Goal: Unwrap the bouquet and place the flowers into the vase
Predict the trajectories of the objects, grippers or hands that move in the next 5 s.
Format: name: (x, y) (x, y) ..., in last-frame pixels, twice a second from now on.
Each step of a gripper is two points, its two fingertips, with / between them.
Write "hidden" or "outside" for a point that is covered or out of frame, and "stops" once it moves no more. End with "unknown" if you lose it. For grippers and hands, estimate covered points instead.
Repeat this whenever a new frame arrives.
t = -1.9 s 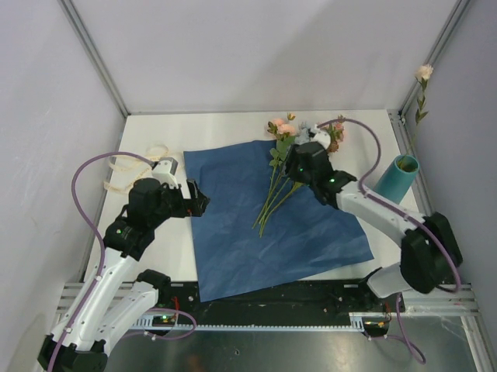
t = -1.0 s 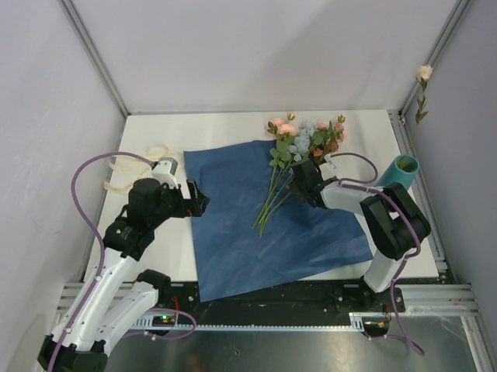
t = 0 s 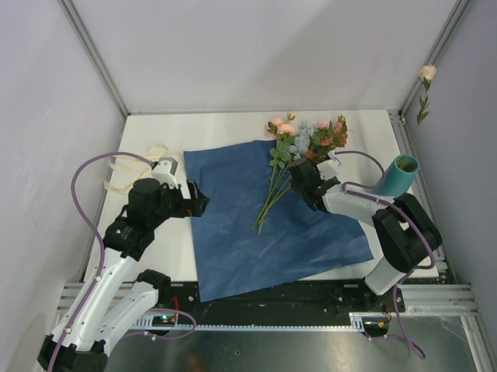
rust-orange rose stem: (315, 162) (324, 141) (372, 77) (398, 87) (423, 99) (448, 110) (448, 118) (448, 125) stops
robot's right gripper: (297, 180)/(297, 180) (307, 162)/(307, 162) (347, 122)/(347, 122) (442, 107)/(442, 107) (433, 121)/(433, 121) (418, 142)/(422, 144) (405, 150)/(423, 161) (410, 160)/(429, 176) (382, 158)/(396, 171) (300, 177)/(311, 184) (281, 174)/(288, 178)

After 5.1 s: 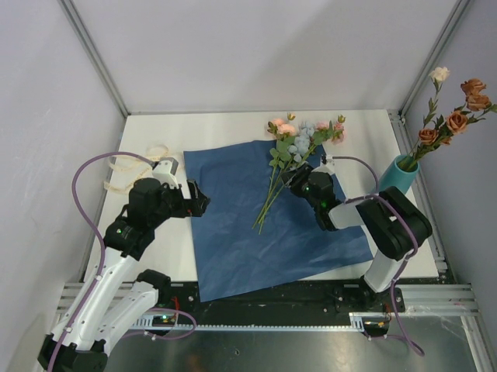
pink peony stem: (310, 153) (310, 153) (310, 153) (308, 152) (315, 143) (354, 111) (414, 74) (468, 78) (459, 69) (461, 67) (450, 63)
robot's right gripper: (282, 173)/(288, 178) (284, 176)/(290, 181) (286, 180)/(291, 183) (289, 177)/(289, 177) (296, 168)/(296, 168) (317, 154)/(317, 154) (375, 139)/(375, 139) (433, 129)/(433, 129) (436, 119)/(436, 119) (440, 109)/(440, 109) (429, 119)/(429, 119)

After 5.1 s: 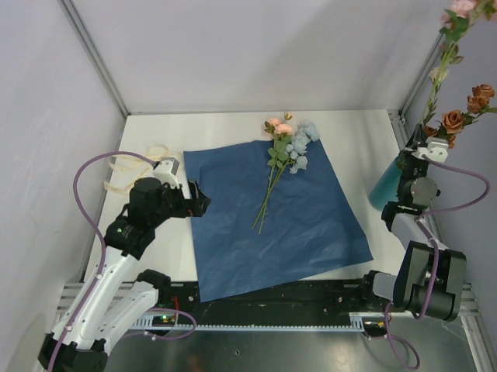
pink peony stem: (445, 62) (444, 62) (444, 60) (438, 57) (428, 57) (403, 81) (358, 134) (339, 157) (339, 157) (339, 157) (341, 149)
robot's left gripper: (185, 198)/(209, 199) (185, 198)/(209, 199) (185, 198)/(209, 199) (185, 198)/(209, 199) (185, 198)/(209, 199) (189, 199)/(213, 201) (214, 155)/(231, 159) (217, 163)/(237, 163) (203, 192)/(225, 196) stops
robot's right gripper: (421, 124)/(421, 124) (419, 124)/(419, 124) (434, 105)/(434, 105) (428, 95)/(428, 95) (422, 98)/(422, 98) (413, 97)/(413, 97) (379, 114)/(379, 114) (341, 159)/(348, 160) (339, 158)/(349, 160) (336, 167)/(344, 168) (340, 168)/(341, 169)

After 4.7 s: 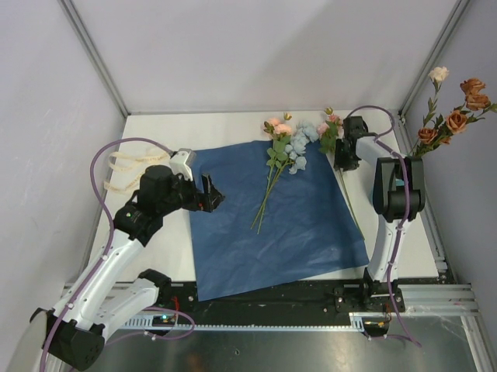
rust-orange rose stem: (447, 128) (447, 128) (447, 128) (447, 128) (447, 128) (448, 129) (451, 133) (451, 137) stops
pink peony stem: (339, 157) (343, 142) (385, 75) (451, 62) (455, 80) (453, 98) (453, 103) stops
robot's right gripper: (337, 169)/(344, 170) (342, 163)/(342, 163) (372, 104)/(372, 104) (432, 87)/(432, 87) (449, 99)/(449, 99) (422, 130)/(426, 132) (404, 145)/(418, 153) (338, 150)/(349, 154) (278, 174)/(287, 178) (271, 177)/(278, 182) (272, 181)/(275, 184)

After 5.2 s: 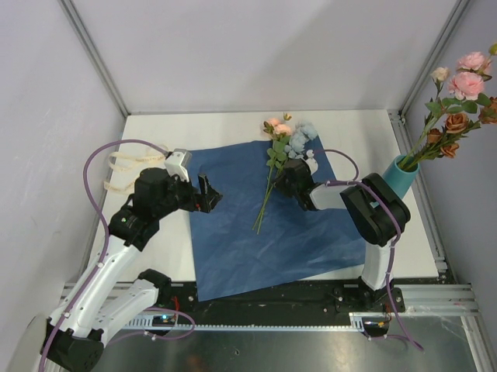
pale blue flower stem: (290, 164) (338, 133) (386, 102) (435, 70) (444, 78) (452, 87) (444, 98) (435, 110) (431, 116) stops
robot's right gripper: (274, 182)/(274, 182) (280, 165)/(280, 165) (315, 140)/(315, 140) (393, 119)/(393, 119) (423, 119)/(423, 119) (423, 124)/(423, 124) (421, 124)/(421, 124) (412, 141)/(416, 142) (397, 153)/(410, 160) (345, 161)/(356, 165) (282, 169)/(294, 171)

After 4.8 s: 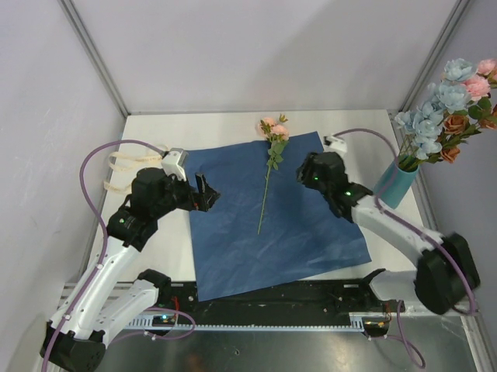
peach rose stem: (272, 159) (272, 159) (272, 159) (272, 159) (272, 159) (273, 151) (288, 111) (332, 74) (403, 65) (445, 68) (450, 68)
robot's right gripper: (299, 170)/(310, 173) (272, 170)/(283, 172) (265, 167)/(275, 170) (265, 169)/(271, 171) (270, 172)/(271, 173) (270, 168)/(271, 169) (274, 134)/(275, 134) (321, 112)/(322, 112) (388, 104)/(390, 104) (426, 109)/(428, 109) (434, 104)/(436, 104)

